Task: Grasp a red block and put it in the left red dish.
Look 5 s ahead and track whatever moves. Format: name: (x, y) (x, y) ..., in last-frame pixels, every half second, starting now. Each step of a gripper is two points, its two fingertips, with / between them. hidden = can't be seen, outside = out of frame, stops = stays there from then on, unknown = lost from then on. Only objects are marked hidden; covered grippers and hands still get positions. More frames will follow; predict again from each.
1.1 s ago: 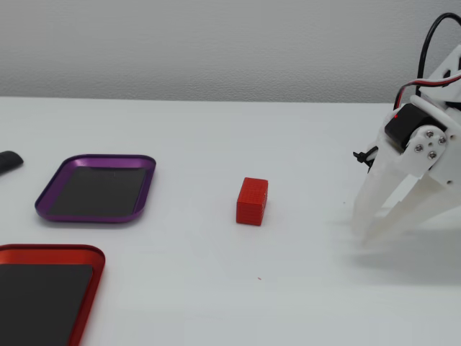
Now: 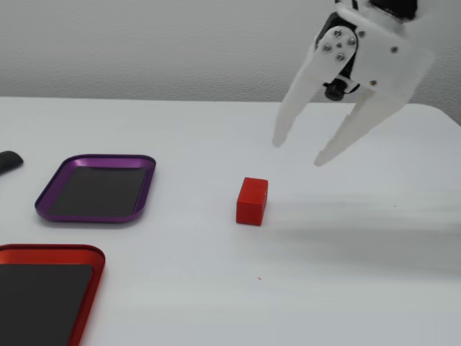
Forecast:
red block: (252, 201) (252, 201) (252, 201) (258, 201) (262, 178) (248, 139) (198, 153) (99, 247) (46, 299) (17, 326) (16, 301)
red dish with black liner: (37, 296) (37, 296) (37, 296) (37, 296) (37, 296) (37, 296) (37, 296) (37, 296) (31, 289) (20, 278) (19, 285)
white robot gripper: (277, 144)/(318, 164) (255, 158)/(304, 179) (234, 171)/(290, 195) (228, 187)/(281, 205) (242, 173)/(278, 181) (223, 126)/(269, 145) (163, 128)/(225, 159) (63, 224)/(128, 248) (18, 283)/(76, 305) (0, 317)/(45, 339) (0, 280)/(43, 308)

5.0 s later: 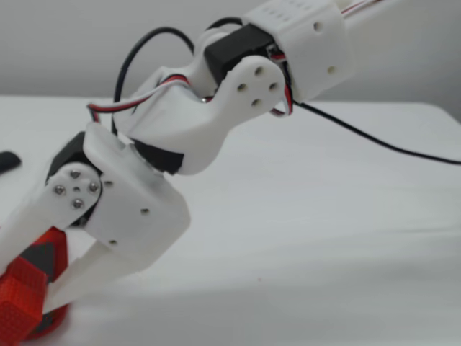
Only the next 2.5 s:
red block: (16, 301) (4, 234) hidden hidden hidden hidden
white robot gripper: (0, 280)/(43, 308) (0, 220)/(16, 250) (0, 238)/(21, 274) (2, 199)/(80, 240) (160, 117)/(244, 162) (257, 98)/(309, 159)

